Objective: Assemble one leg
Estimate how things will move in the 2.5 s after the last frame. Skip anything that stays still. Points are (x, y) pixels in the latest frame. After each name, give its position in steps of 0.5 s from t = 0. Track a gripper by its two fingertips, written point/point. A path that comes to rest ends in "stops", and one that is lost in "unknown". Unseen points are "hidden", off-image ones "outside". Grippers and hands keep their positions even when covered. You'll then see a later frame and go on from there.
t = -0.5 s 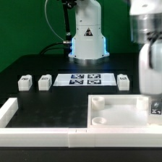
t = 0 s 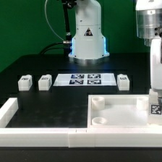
gripper: outside (149, 92)/outside (140, 100)/outside (145, 101)/outside (154, 101)/outside (159, 101)/(160, 108)

